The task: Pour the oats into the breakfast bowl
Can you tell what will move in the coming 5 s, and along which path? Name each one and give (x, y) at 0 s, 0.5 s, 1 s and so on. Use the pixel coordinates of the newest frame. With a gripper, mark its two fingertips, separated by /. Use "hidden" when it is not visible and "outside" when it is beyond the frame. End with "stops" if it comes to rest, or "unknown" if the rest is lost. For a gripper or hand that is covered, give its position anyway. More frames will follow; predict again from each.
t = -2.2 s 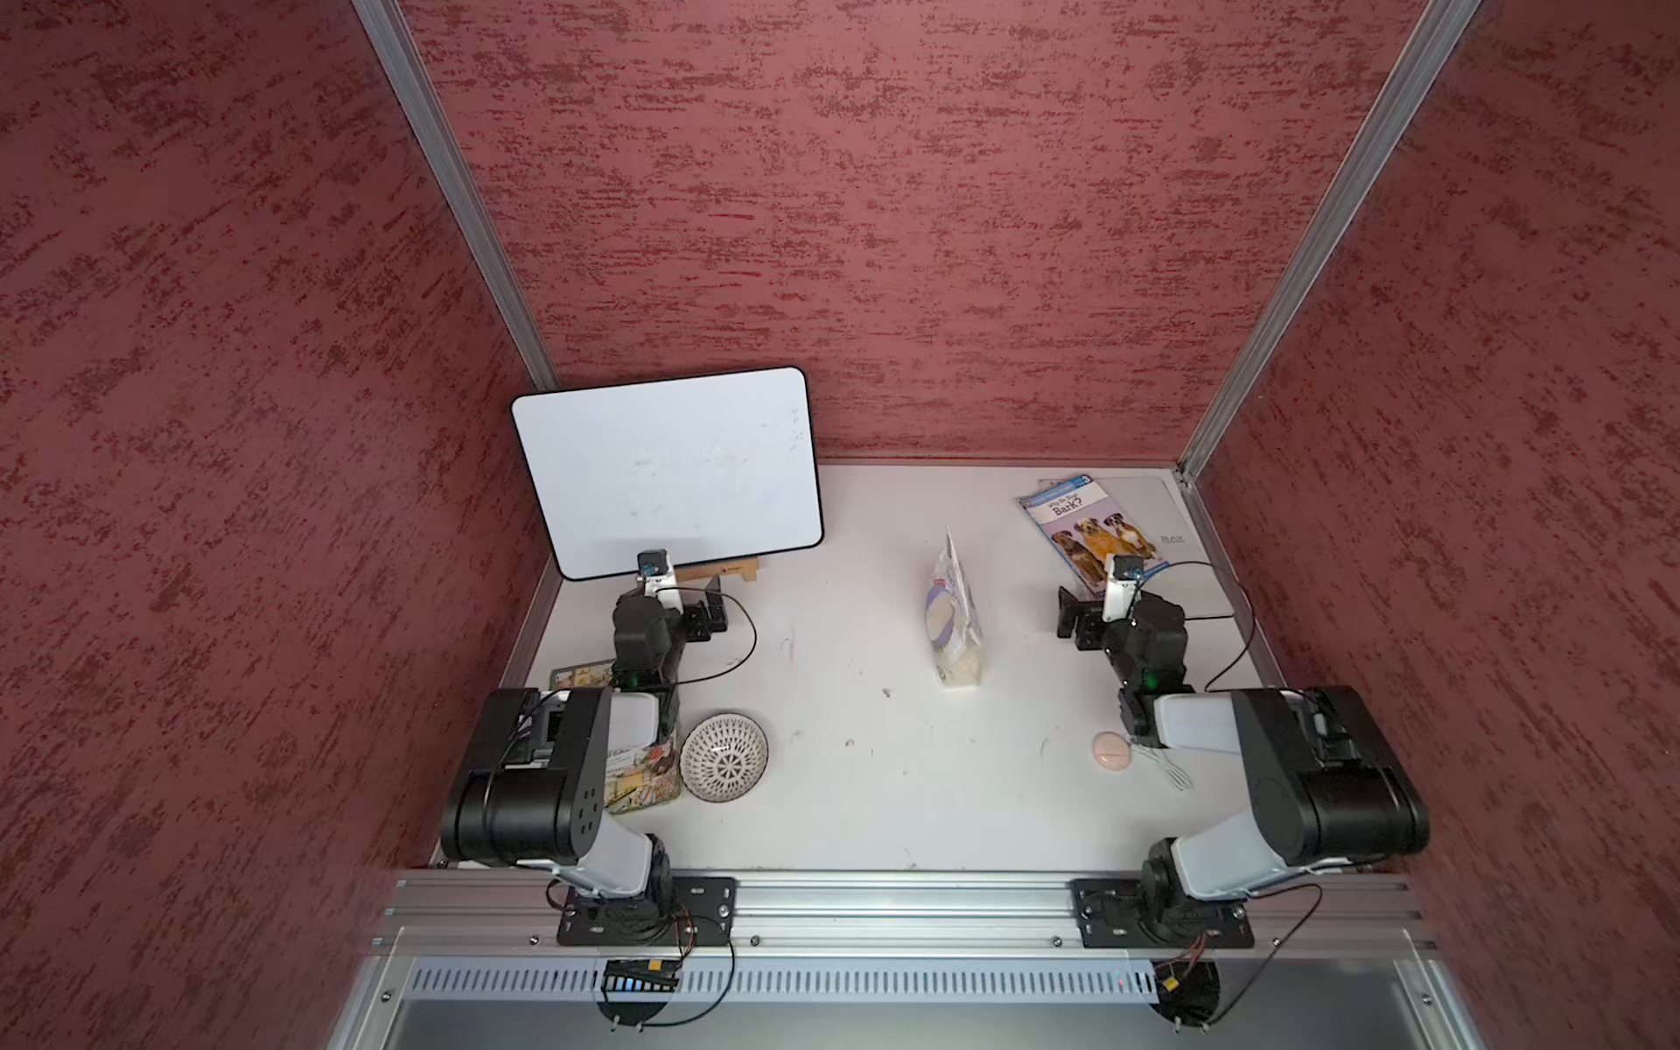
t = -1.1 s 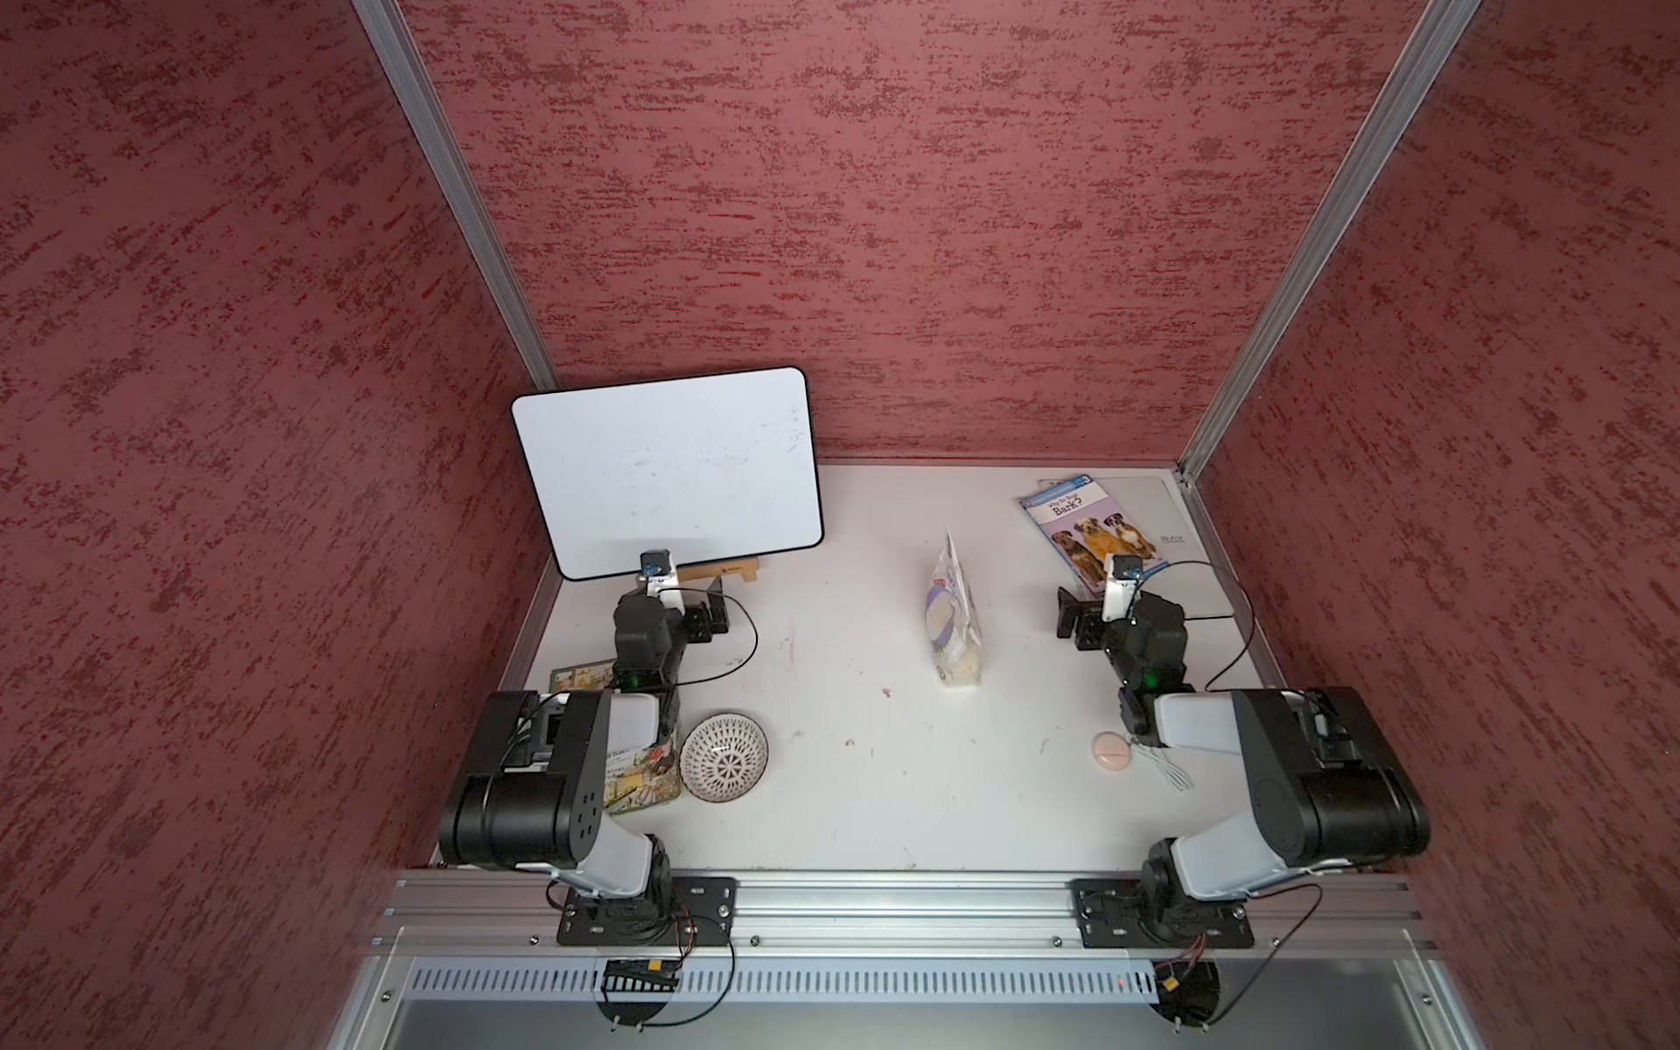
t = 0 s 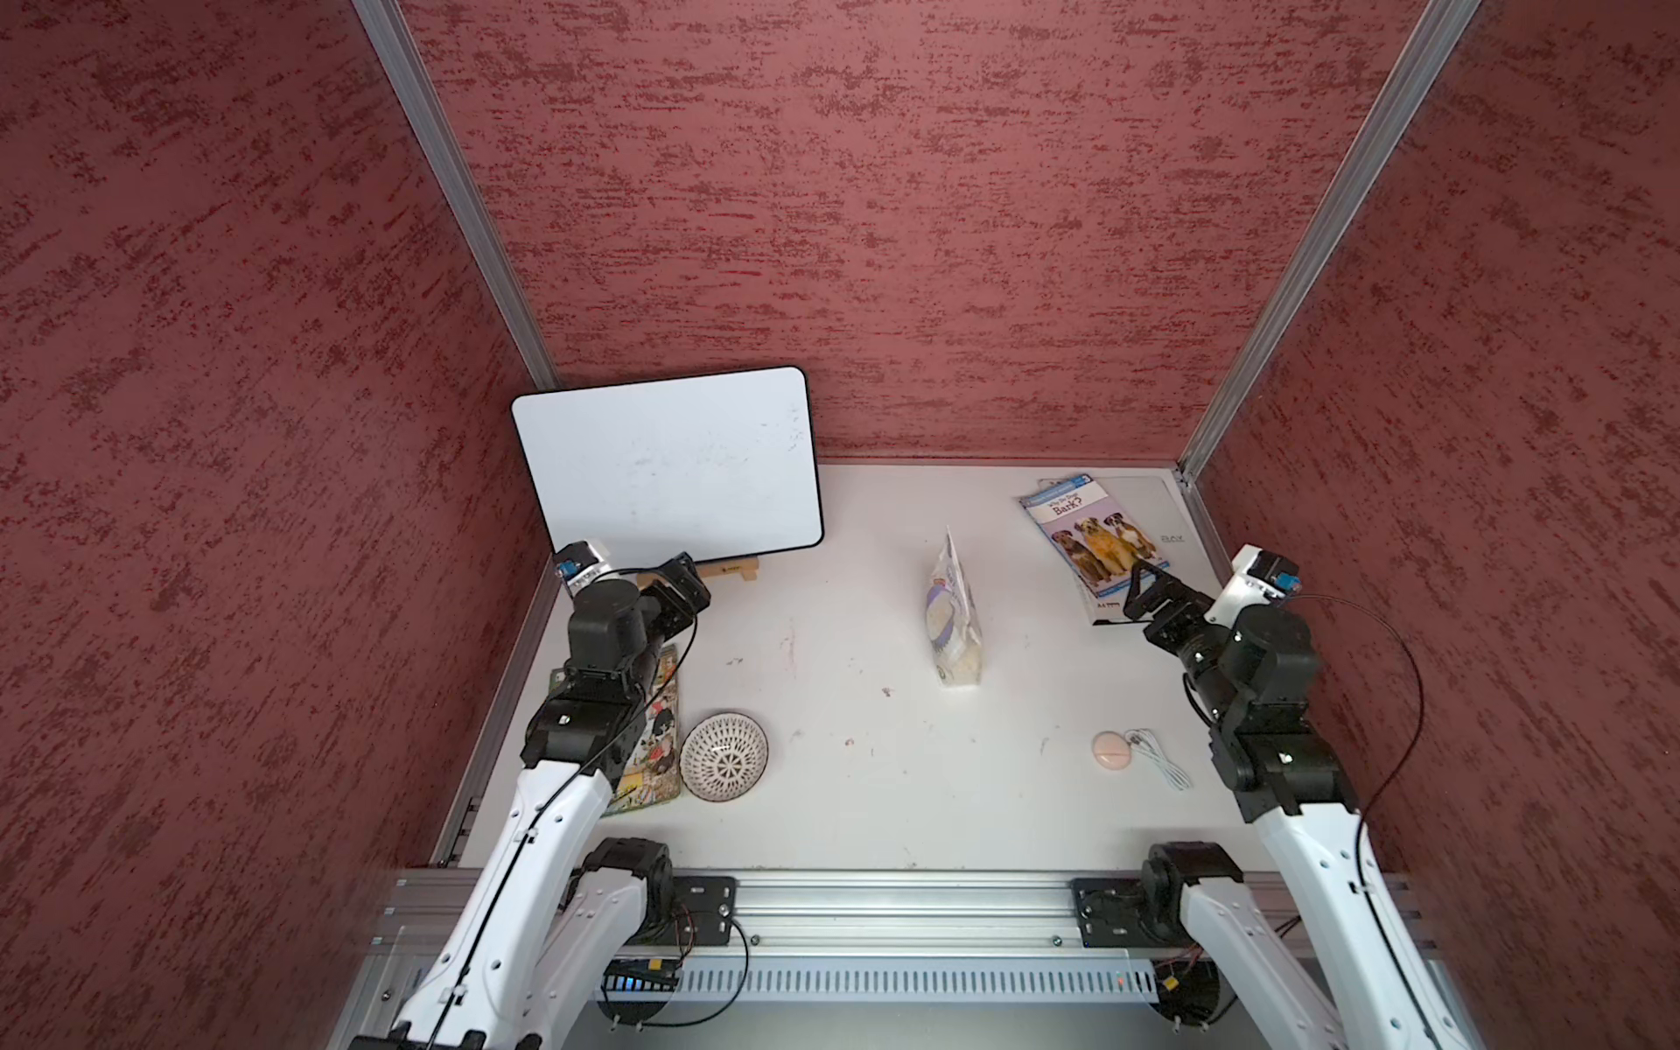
white patterned bowl: (725, 756) (725, 756) (725, 756) (725, 756) (725, 756) (725, 756) (727, 755) (738, 747) (771, 739) (820, 736) (862, 741)
robot's left gripper: (633, 596)/(689, 558) (641, 665)/(697, 623) (653, 742)/(719, 697) (645, 785)/(710, 735) (665, 790)/(716, 751) (680, 796)/(714, 766) (691, 791)/(710, 774) (702, 784)/(710, 777) (724, 763)/(727, 760) (776, 749)/(780, 747) (831, 748)/(836, 747)
robot's right gripper: (1136, 564)/(1193, 596) (1128, 599)/(1185, 631) (1123, 619)/(1183, 649) stops

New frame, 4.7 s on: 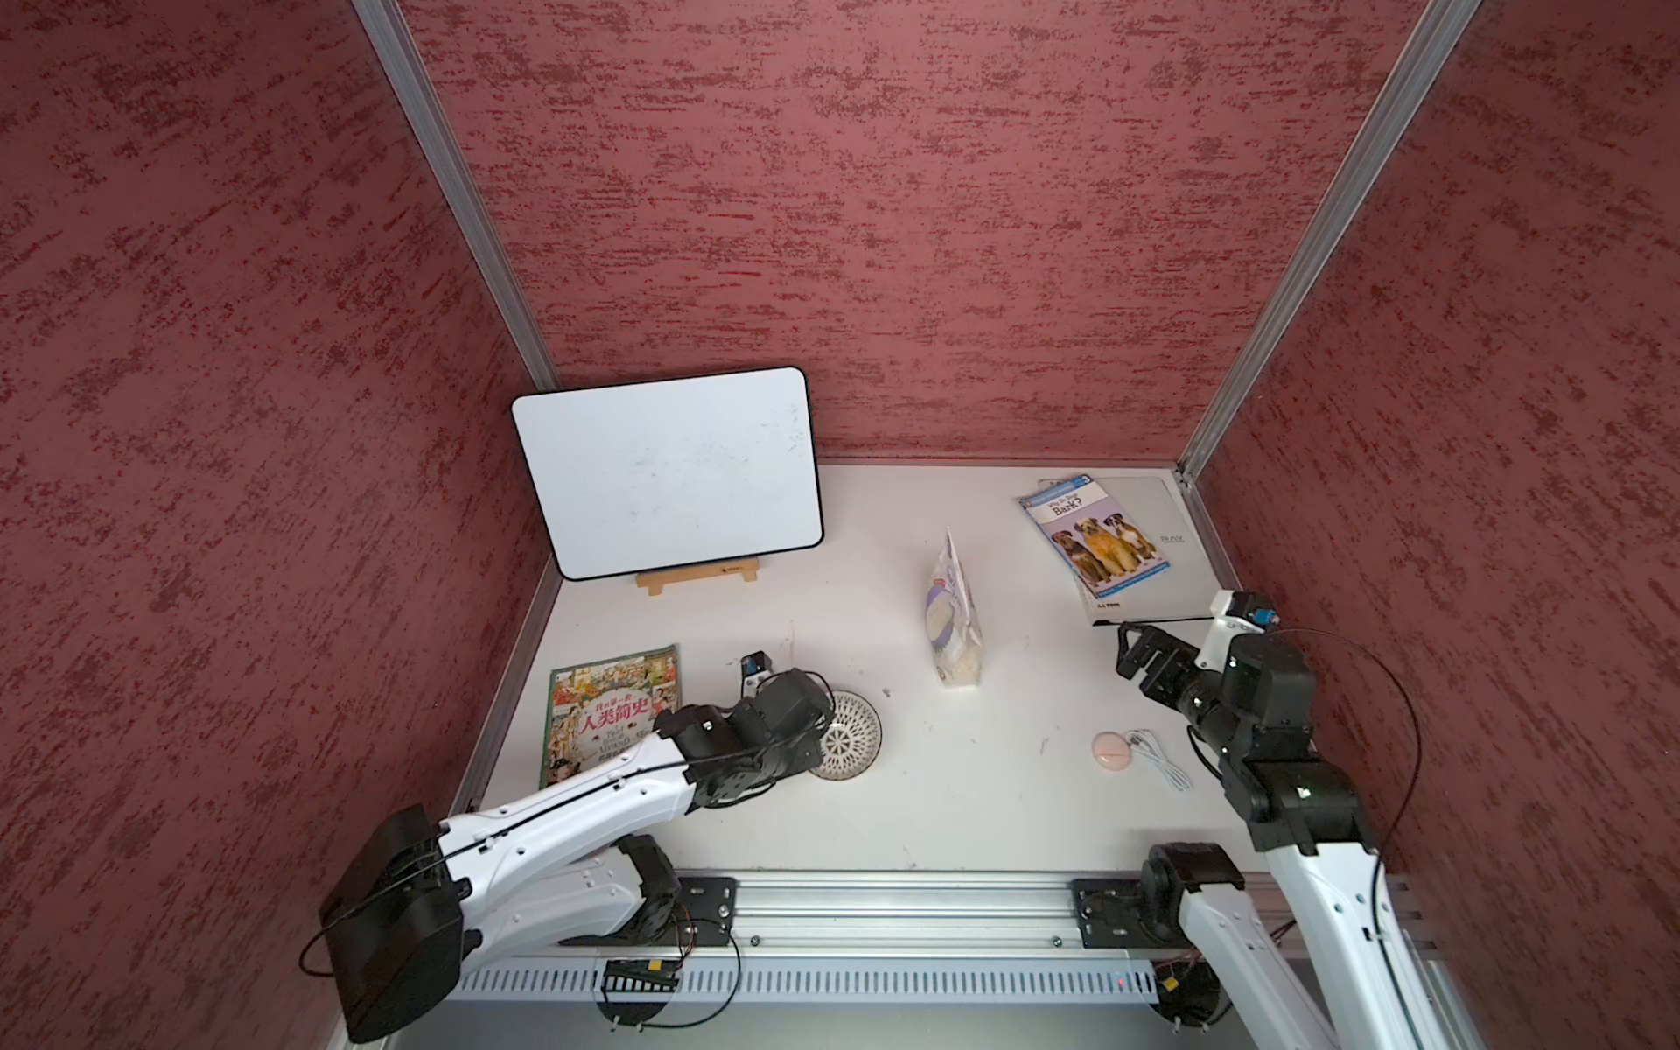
white patterned bowl: (840, 735) (877, 745) stops
white and purple oats bag: (953, 622) (953, 622) (953, 622) (953, 622) (953, 622) (953, 622) (953, 622) (953, 624) (953, 627) (969, 669) (1008, 711)
robot's left gripper: (800, 746)/(804, 745) (838, 751)/(842, 750) (834, 756)/(847, 754) (808, 747)/(859, 736) (744, 709)/(811, 693) (713, 700)/(781, 686) (714, 710)/(782, 697) (718, 713)/(784, 703) (718, 714)/(785, 703) (725, 723)/(790, 709) (729, 726)/(792, 710)
robot's right gripper: (1121, 626)/(1183, 655) (1121, 626)/(1183, 655) (1121, 627)/(1184, 655) (1121, 627)/(1183, 656) (1111, 610)/(1171, 639) (1006, 575)/(1071, 583) (949, 591)/(1001, 589) (953, 595)/(975, 594) (964, 601)/(966, 601) (997, 642)/(999, 642) (1016, 692)/(1018, 691)

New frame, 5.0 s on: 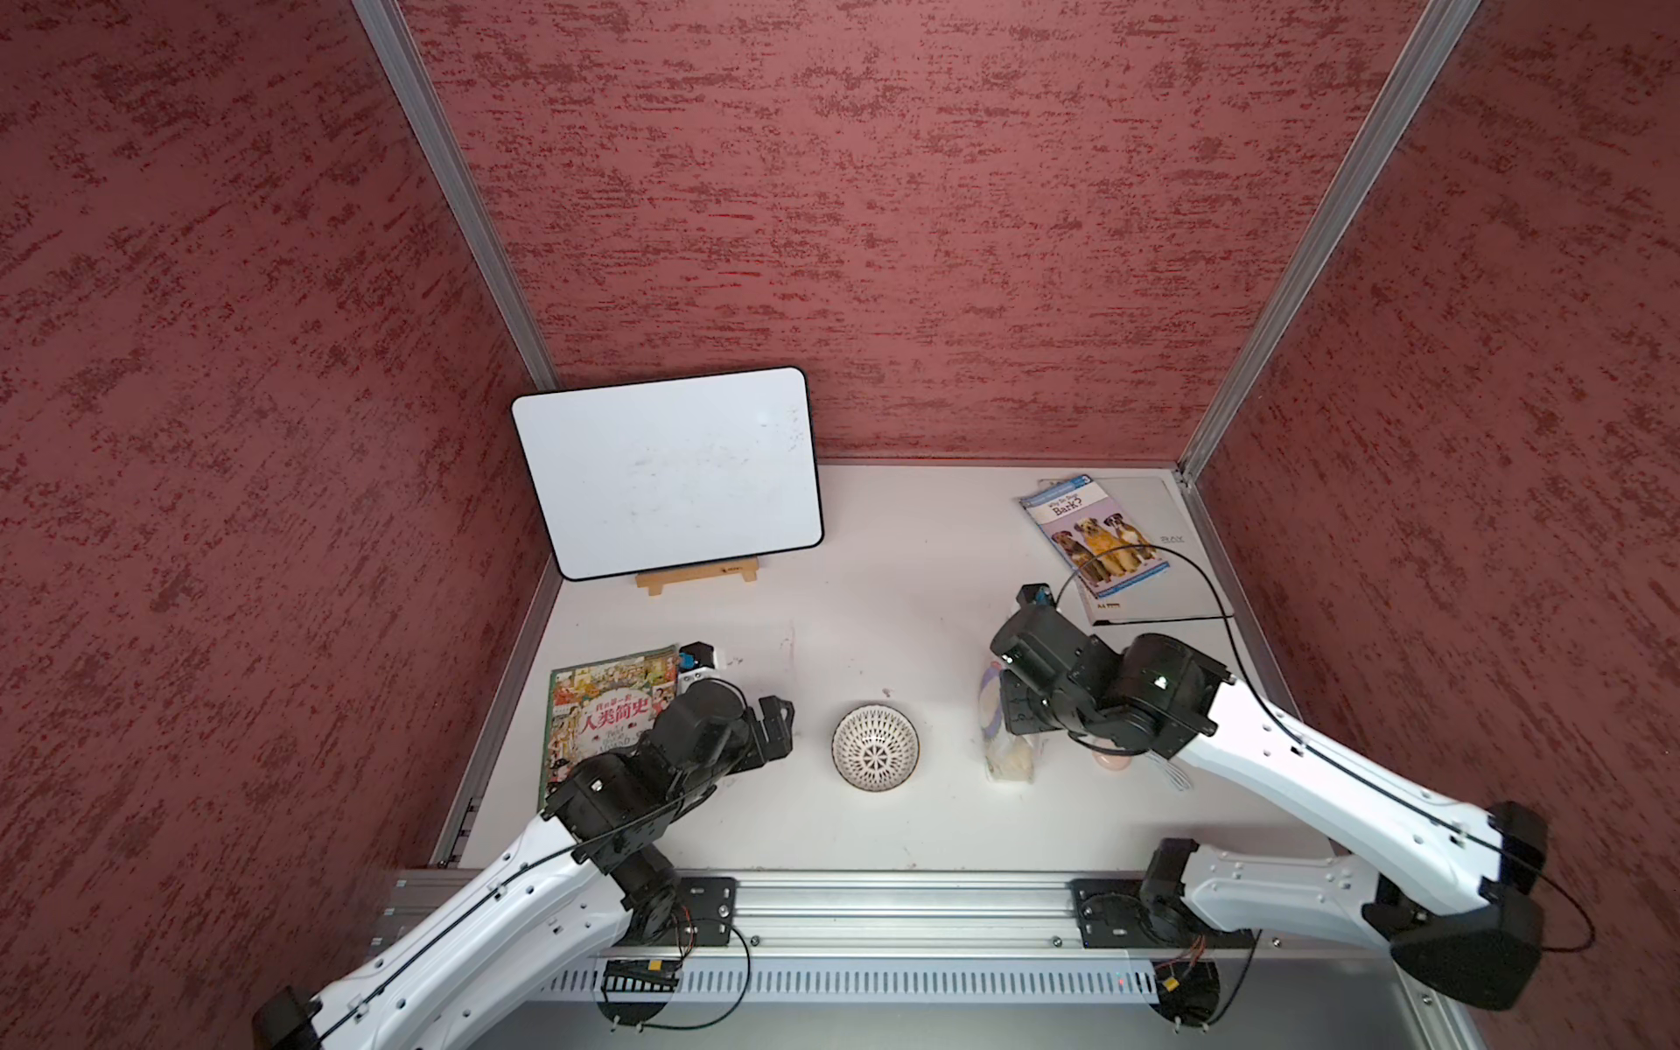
robot's left gripper: (729, 726)/(792, 710) (733, 727)/(795, 710) (767, 685)/(833, 674) (893, 685)/(963, 691) (945, 678)/(995, 680) (960, 670)/(996, 669) (968, 669)/(1001, 668) (976, 663)/(1003, 661) (986, 653)/(1005, 651) (994, 650)/(1005, 649) (1004, 649)/(1007, 649)
robot's right gripper: (1016, 692)/(1018, 691) (994, 698)/(1007, 696) (998, 659)/(1053, 653) (1022, 654)/(1057, 652) (1014, 654)/(1038, 654) (1011, 658)/(1027, 658) (1012, 659)/(1021, 659) stops

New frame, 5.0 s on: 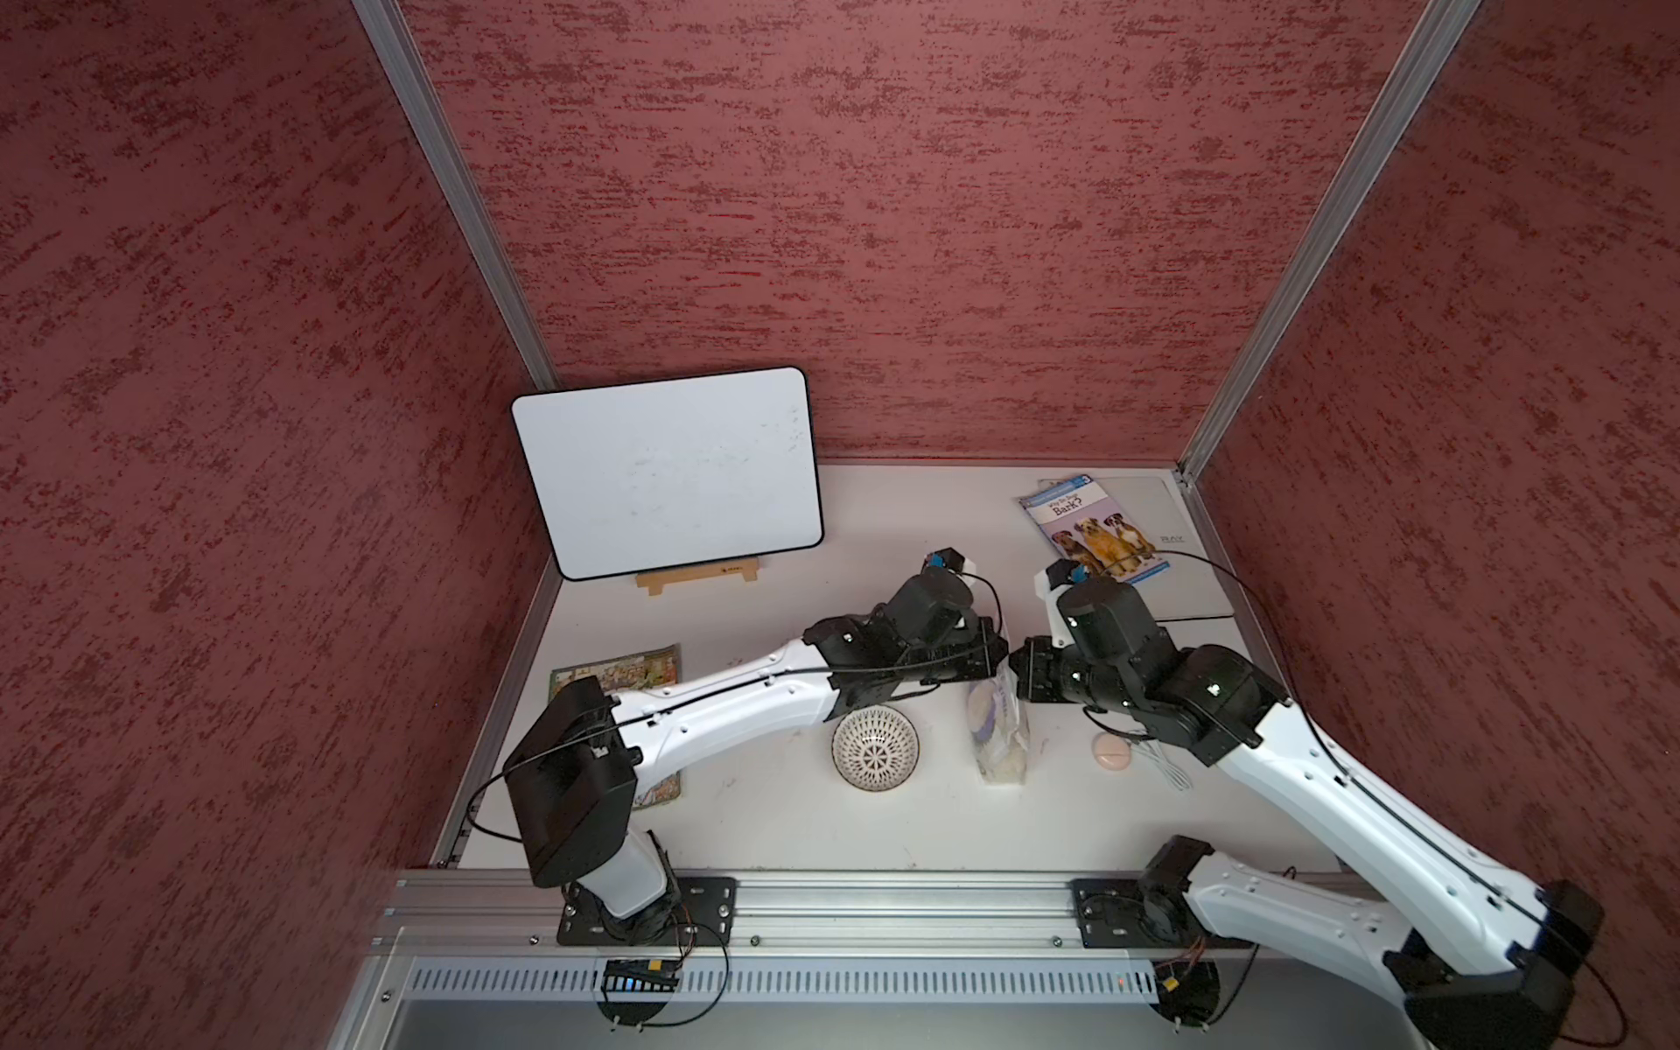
robot's left gripper: (1003, 649)/(1007, 649) (1007, 650)/(1007, 650) (1003, 649)/(1004, 649) (967, 652)/(968, 652) (988, 653)/(989, 653) (982, 653)/(983, 653) (958, 644)/(959, 644) (947, 646)/(988, 646) (941, 650)/(982, 647) (923, 636)/(961, 627) (941, 637)/(977, 629)
robot's right gripper: (1010, 660)/(1011, 660) (1013, 659)/(1015, 659) (1015, 659)/(1017, 659) (1033, 660)/(1034, 660) (1020, 657)/(1043, 657) (1010, 668)/(1017, 668) (1025, 652)/(1027, 652) (996, 647)/(999, 647) (991, 646)/(993, 646) stops

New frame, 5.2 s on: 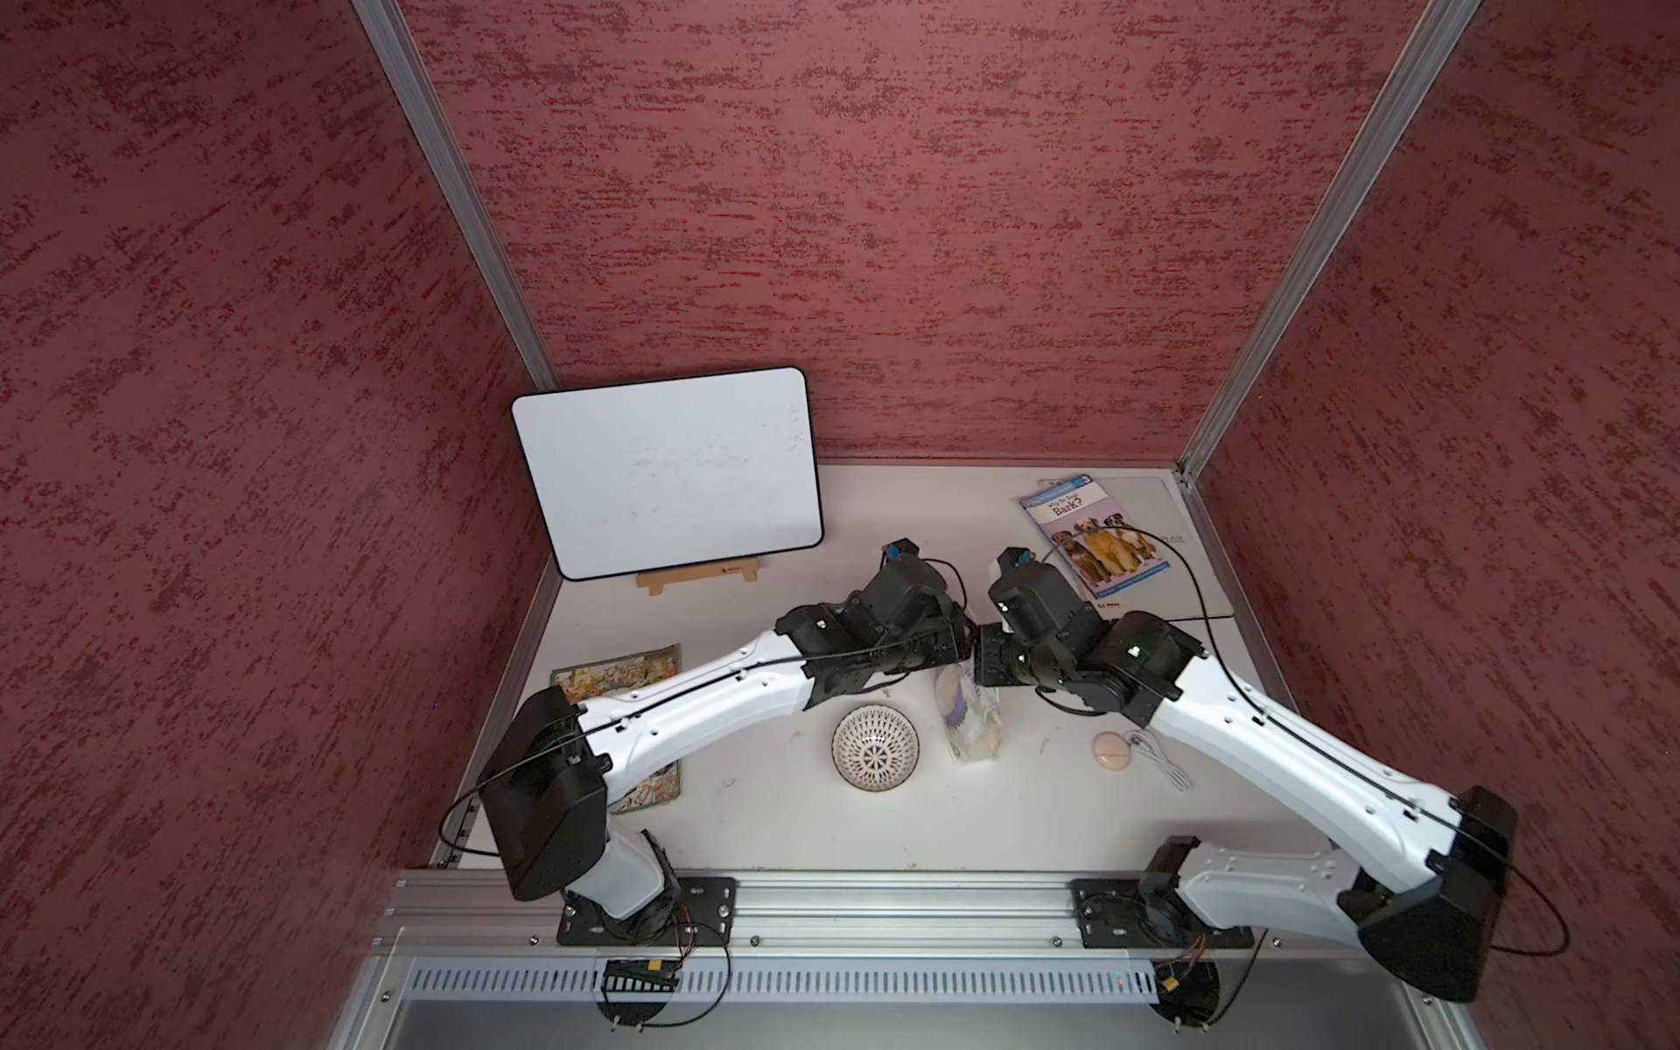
white and purple oats bag: (969, 696) (969, 684) (966, 671) (961, 661) stops
robot's left gripper: (943, 638)/(975, 631) (947, 634)/(950, 633) (933, 619)/(934, 619) (931, 610)/(931, 610) (938, 603)/(938, 603) stops
robot's right gripper: (978, 648)/(980, 648) (991, 641)/(993, 641) (994, 613)/(996, 613) (982, 601)/(986, 601) (986, 584)/(1047, 577) (1008, 689)/(1067, 679) (977, 715)/(1031, 704) (956, 704)/(1009, 691) (946, 701)/(994, 687) (939, 701)/(984, 687) (945, 694)/(974, 685)

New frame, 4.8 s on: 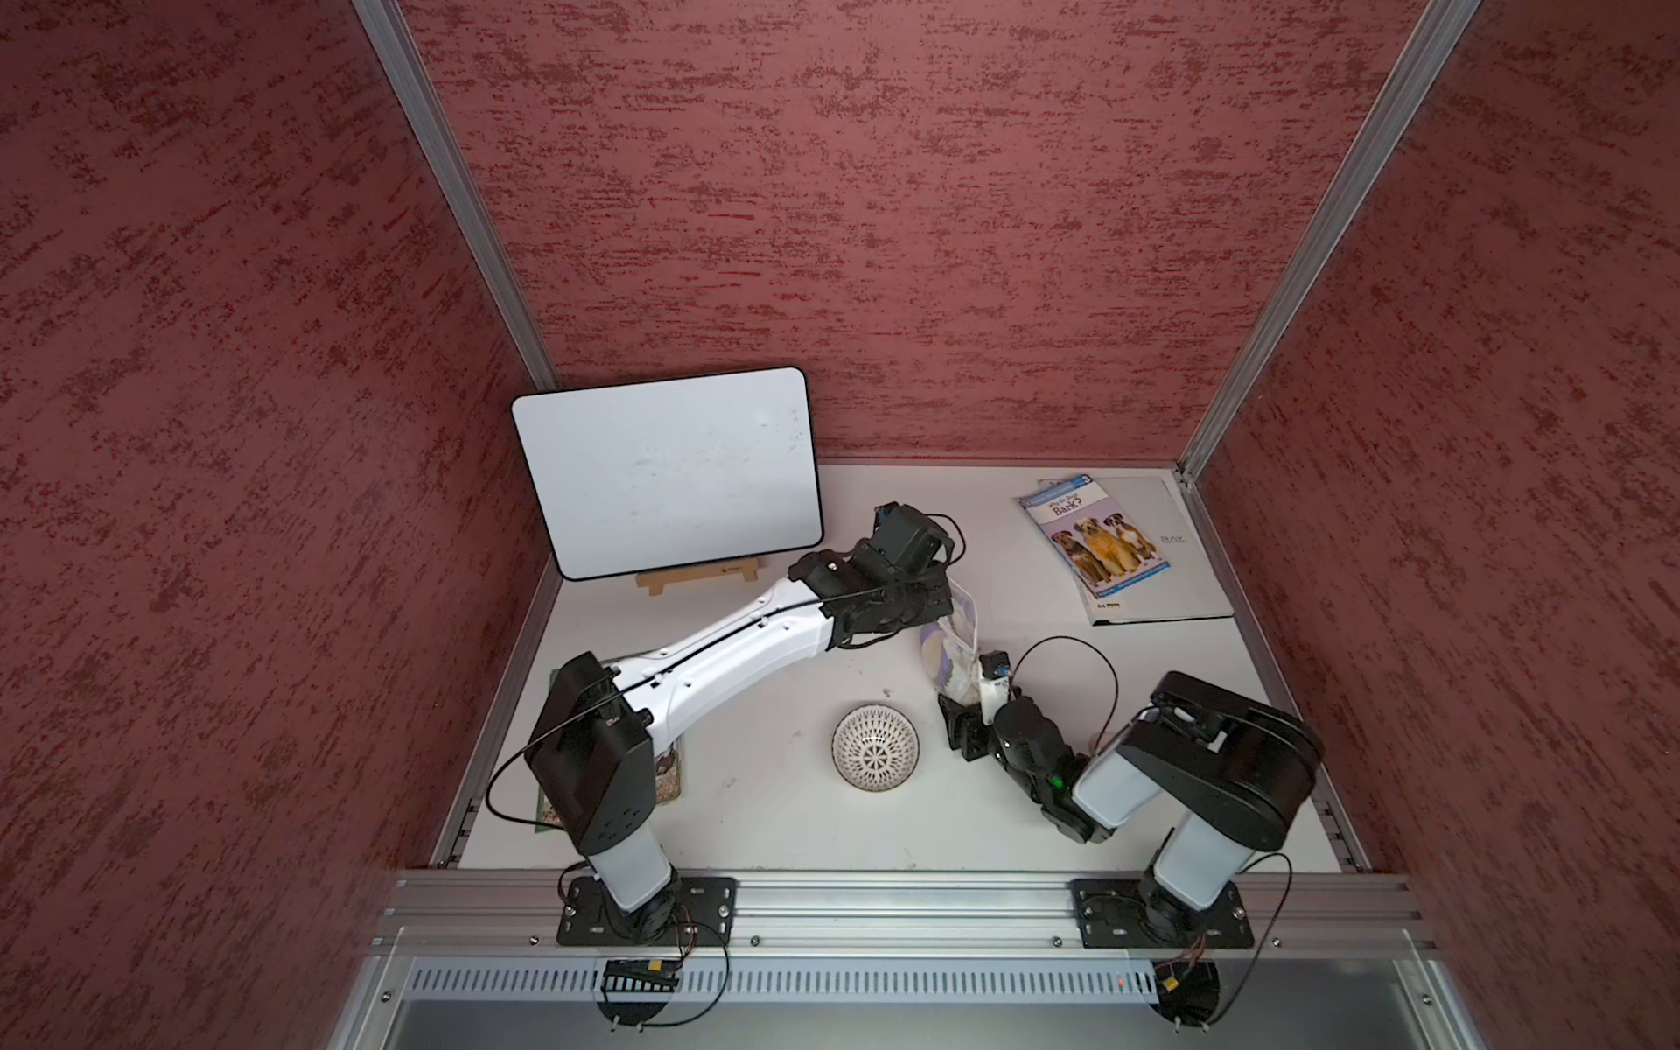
white and purple oats bag: (953, 656) (950, 653) (951, 651) (952, 651) (953, 649) (960, 646) (963, 643) (969, 634) (969, 627) stops
robot's left gripper: (935, 598)/(936, 598) (930, 595)/(930, 595) (923, 595)/(923, 595) (913, 595)/(928, 591) (894, 587)/(930, 578) (846, 597)/(901, 585) (800, 609)/(863, 593) (762, 630)/(823, 612) (729, 642)/(789, 622) (717, 653)/(777, 633) (710, 667)/(770, 647)
robot's right gripper: (941, 698)/(980, 686) (948, 690)/(968, 684) (949, 691)/(969, 685) (954, 695)/(973, 688) (957, 697)/(976, 690) (967, 701)/(986, 695) (972, 703)/(991, 697) (982, 699)/(1001, 692) (987, 674)/(1006, 664) (1000, 673)/(1019, 660) (1020, 677)/(1037, 660)

